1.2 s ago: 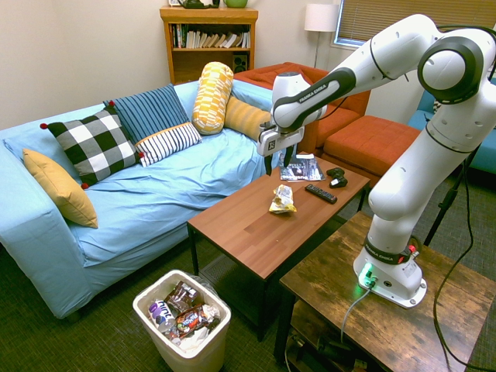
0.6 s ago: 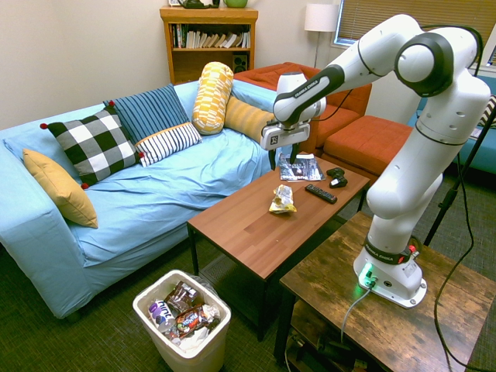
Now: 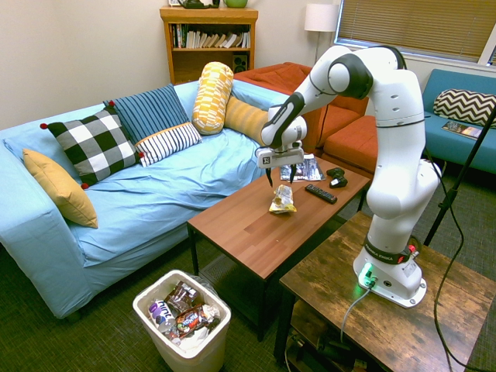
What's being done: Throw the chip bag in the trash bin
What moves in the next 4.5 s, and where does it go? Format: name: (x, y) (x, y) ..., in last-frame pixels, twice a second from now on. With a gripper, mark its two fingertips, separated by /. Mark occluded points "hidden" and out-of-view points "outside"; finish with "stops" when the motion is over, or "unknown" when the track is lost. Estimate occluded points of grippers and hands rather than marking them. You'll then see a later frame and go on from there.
yellow and white chip bag: (283, 200) (283, 200) (283, 200) (281, 201) (261, 201) (241, 201) (213, 224) (191, 271) (183, 299) (181, 307)
robot gripper: (272, 187)/(291, 184) (273, 198)/(291, 194) (274, 200)/(290, 197) (273, 200)/(282, 198) (254, 198)/(261, 196) (234, 196)/(240, 194) (206, 218)/(210, 216) (181, 266)/(185, 263) (172, 293)/(180, 288) (170, 301)/(184, 293)

